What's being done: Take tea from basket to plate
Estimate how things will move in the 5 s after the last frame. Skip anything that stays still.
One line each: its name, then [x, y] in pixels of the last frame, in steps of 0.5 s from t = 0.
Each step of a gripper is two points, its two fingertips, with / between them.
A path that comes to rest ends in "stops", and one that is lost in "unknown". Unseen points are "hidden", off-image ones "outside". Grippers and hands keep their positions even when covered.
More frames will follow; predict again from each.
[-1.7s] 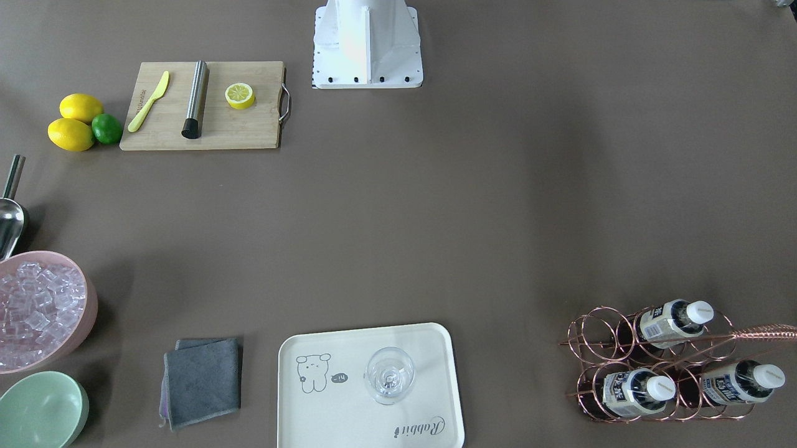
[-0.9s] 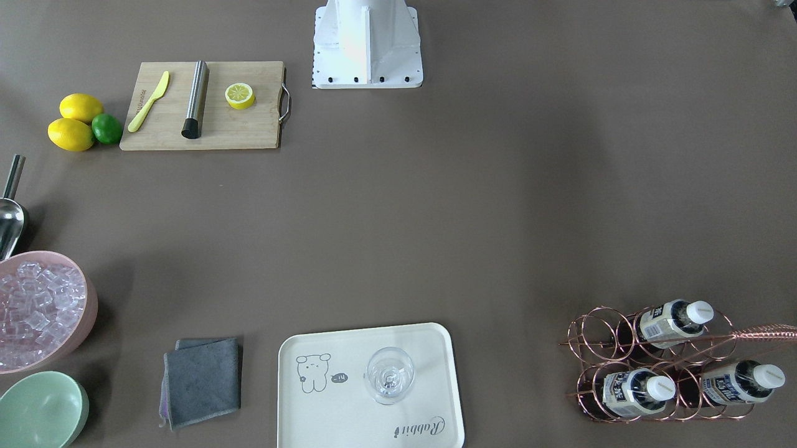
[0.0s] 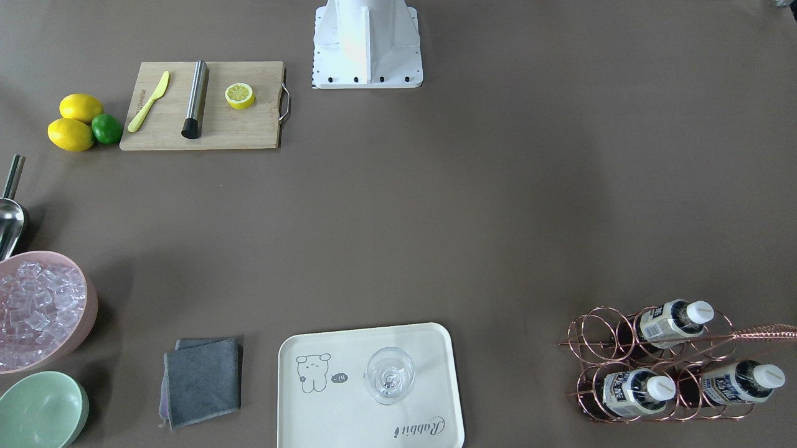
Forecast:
copper wire basket: [667, 363] [667, 363] [667, 363] [667, 363] [667, 363] [667, 363] [670, 364] [680, 349] [675, 310] [655, 266] [631, 224]
white-capped tea bottle: [628, 393] [628, 393] [628, 393] [628, 393] [628, 393] [628, 393] [629, 394] [638, 379] [633, 337] [615, 294] [594, 255]
white-capped tea bottle: [664, 326] [664, 326] [664, 326] [664, 326] [664, 326] [664, 326] [666, 327] [678, 312] [678, 272] [658, 230] [632, 190]
white-capped tea bottle: [729, 385] [729, 385] [729, 385] [729, 385] [729, 385] [729, 385] [731, 386] [745, 374] [742, 336] [720, 289] [693, 240]
robot's left gripper: outside outside outside outside/[789, 294] outside/[764, 321] outside/[760, 321] [779, 363]/[767, 341] [795, 344]/[785, 327] outside outside/[794, 183] outside/[784, 114]

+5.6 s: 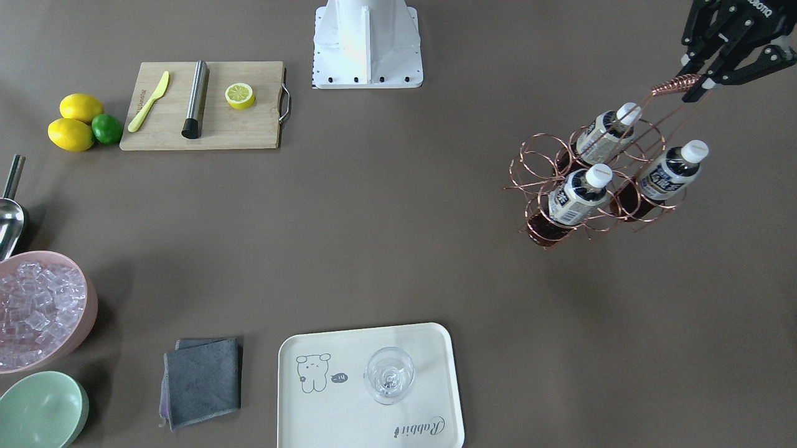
copper wire basket: [600, 171] [544, 164] [487, 158] [432, 152] [403, 146] [374, 141] stops
white-capped tea bottle: [568, 205] [508, 195] [449, 185] [391, 175] [361, 169] [331, 162] stops
white-capped tea bottle: [599, 139] [543, 136] [487, 133] [432, 130] [404, 126] [376, 121] stops
white-capped tea bottle: [659, 180] [599, 177] [539, 174] [480, 170] [451, 164] [421, 159] stops
robot's left gripper: [690, 103]/[679, 92] [568, 91]/[562, 79] [493, 90]/[489, 79] [447, 88]/[444, 76] [405, 88]/[403, 77] [378, 82]/[377, 72] [378, 88]/[377, 78] stops
robot's right gripper: outside outside [14, 212]/outside [81, 204]/[31, 197] [180, 189]/[132, 178] [258, 154]/[213, 143] [295, 139]/[252, 128] [319, 132]/[277, 120] [335, 132]/[293, 121] [343, 134]/[304, 124] [338, 134]/[314, 128]

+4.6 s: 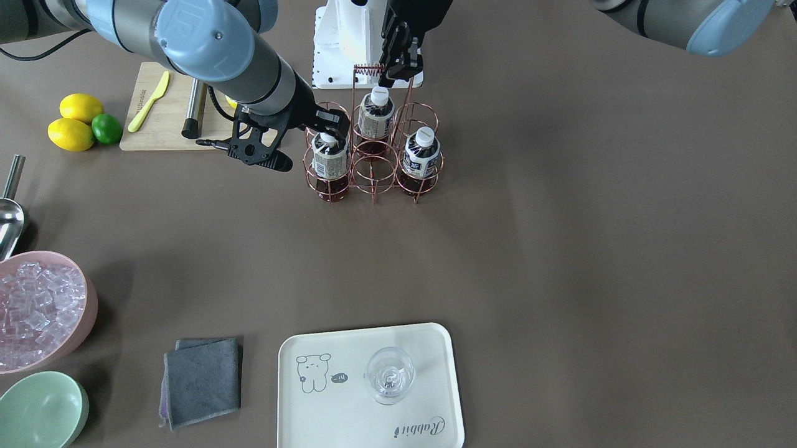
copper wire basket: [374, 142] [374, 142] [374, 142] [374, 142] [375, 143] [377, 144] [379, 145] [382, 147] [436, 168] [506, 196] [576, 235]
white-capped tea bottle: [330, 161] [330, 160] [330, 160] [328, 158] [320, 155] [317, 189] [320, 269] [322, 350] [326, 372] [330, 377] [332, 379]
white-capped tea bottle: [375, 122] [375, 122] [375, 122] [375, 122] [375, 124] [377, 125] [381, 126] [385, 128] [440, 146] [510, 170] [580, 206]
white-capped tea bottle: [421, 161] [421, 161] [421, 161] [421, 161] [423, 161] [426, 163] [431, 165] [436, 167] [495, 188] [571, 214] [644, 251]
robot's left gripper: [382, 91]/[380, 80] [383, 92]/[381, 81] [383, 91]/[381, 80] [384, 91]/[382, 80] [386, 92]/[384, 81] [387, 94]/[385, 83] [387, 91]/[386, 80] [406, 76]/[403, 66] [454, 76]/[450, 65] [548, 112]/[542, 100] [687, 180]/[676, 167]
robot's right gripper: [343, 134]/[305, 125] [338, 134]/[315, 128] [337, 134]/[320, 130] [331, 130]/[313, 126] [317, 116]/[298, 111] [307, 122]/[287, 117] [325, 245]/[304, 238] [321, 327]/[299, 323] [326, 351]/[304, 351] [347, 350]/[297, 351] [342, 325]/[275, 328]

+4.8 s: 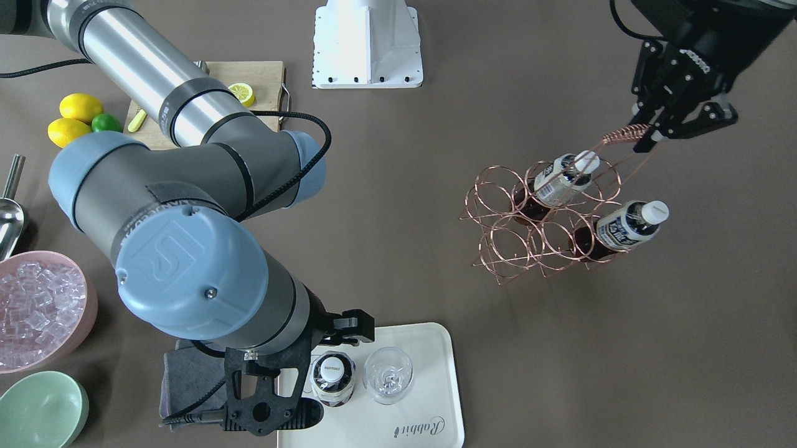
copper wire basket: [550, 214] [621, 273] [683, 327] [691, 344] [699, 362] [704, 374] [698, 366] [692, 358] [686, 352] [682, 350] [680, 348]
white-capped tea bottle: [555, 185] [624, 242] [685, 293] [695, 312] [705, 330] [712, 343] [706, 337] [700, 330] [693, 324] [683, 322] [677, 320]
white-capped tea bottle: [619, 230] [689, 289] [752, 342] [758, 364] [764, 386] [769, 402] [763, 394] [757, 386] [751, 379] [746, 375] [742, 372]
robot's left gripper: [636, 153]/[627, 141] [776, 232]/[762, 218] outside outside outside outside outside outside outside outside outside
robot's right gripper: [352, 340]/[287, 343] [289, 282]/[220, 288] [134, 219]/[65, 231] outside outside outside outside outside outside outside outside

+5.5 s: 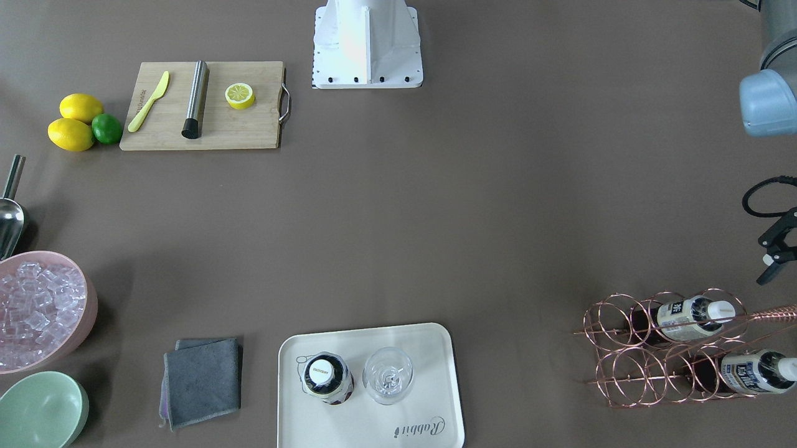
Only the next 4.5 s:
robot's left gripper: outside/[764, 281] outside/[785, 251] outside outside outside outside outside outside outside outside

